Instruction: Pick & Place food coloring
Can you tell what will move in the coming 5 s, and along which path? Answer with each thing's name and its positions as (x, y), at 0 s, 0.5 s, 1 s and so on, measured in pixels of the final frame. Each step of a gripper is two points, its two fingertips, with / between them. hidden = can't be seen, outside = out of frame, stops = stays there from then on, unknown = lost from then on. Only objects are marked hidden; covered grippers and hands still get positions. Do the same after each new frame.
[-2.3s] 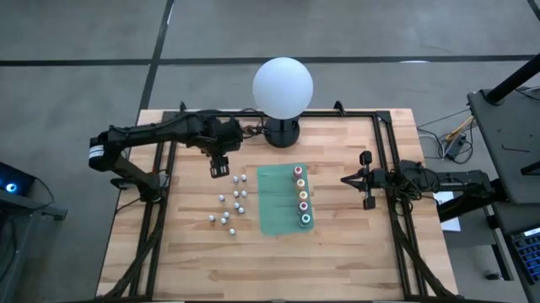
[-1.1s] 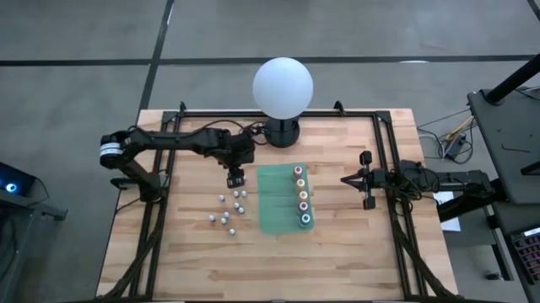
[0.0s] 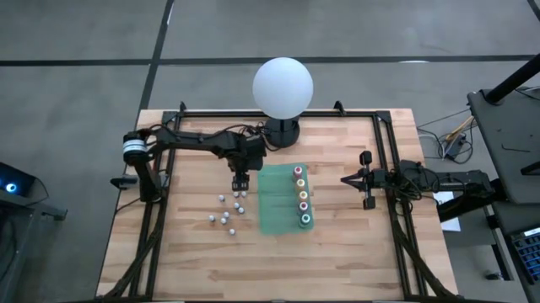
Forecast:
robot's left gripper: (248, 170)/(247, 179) (247, 172)/(247, 181) (247, 171)/(247, 180) (246, 173)/(246, 179) (247, 174)/(247, 178) (247, 175)/(247, 177) (248, 172)/(248, 174) (255, 164)/(255, 167) (262, 162)/(262, 165) (271, 165)/(271, 168) (279, 166)/(279, 169)

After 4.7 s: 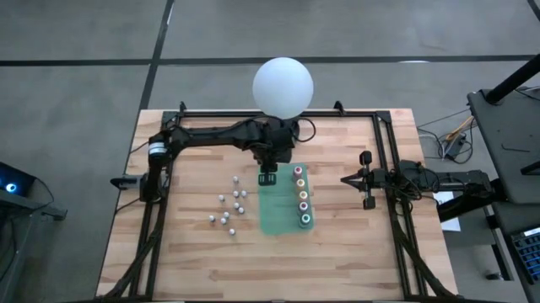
robot's left gripper: (276, 165)/(276, 168) (278, 168)/(278, 171) (279, 172)/(279, 175) (283, 174)/(283, 176) stops

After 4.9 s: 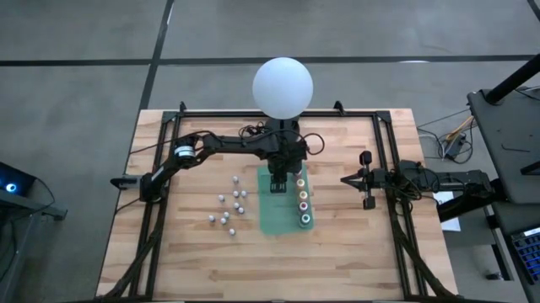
robot's left gripper: (283, 174)/(283, 179) (281, 173)/(281, 178) (280, 168)/(280, 173) (270, 167)/(270, 172) (250, 170)/(251, 175) (238, 169)/(238, 174) stops

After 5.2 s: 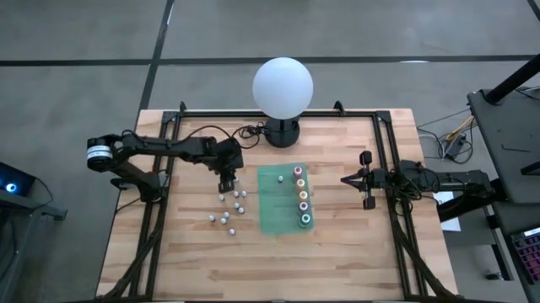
robot's left gripper: (238, 171)/(238, 176) (237, 170)/(238, 178) (237, 171)/(237, 180) (239, 170)/(239, 179) (239, 173)/(238, 182) (239, 174)/(238, 183) (239, 174)/(239, 183) (239, 176)/(239, 180) (240, 177)/(239, 179) (243, 171)/(243, 173) (253, 166)/(253, 168)

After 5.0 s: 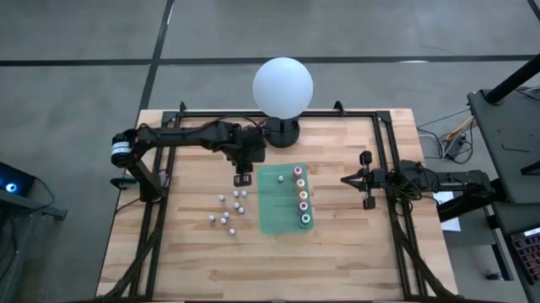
robot's left gripper: (253, 166)/(253, 168) (262, 168)/(262, 170) (268, 171)/(268, 173) (272, 174)/(272, 176) (270, 176)/(270, 178) (271, 176)/(271, 178) (271, 176)/(271, 178) (271, 175)/(271, 179) (271, 173)/(271, 177) (277, 165)/(277, 169) (272, 171)/(271, 175)

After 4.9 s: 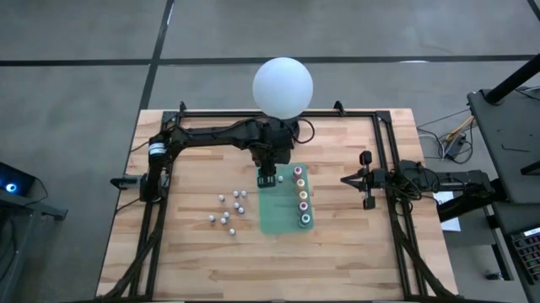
robot's left gripper: (273, 169)/(273, 173) (264, 174)/(264, 178) (250, 176)/(250, 180) (228, 182)/(228, 186) (222, 188)/(222, 192) (223, 195)/(222, 199) (223, 194)/(222, 198) (224, 192)/(222, 201) stops

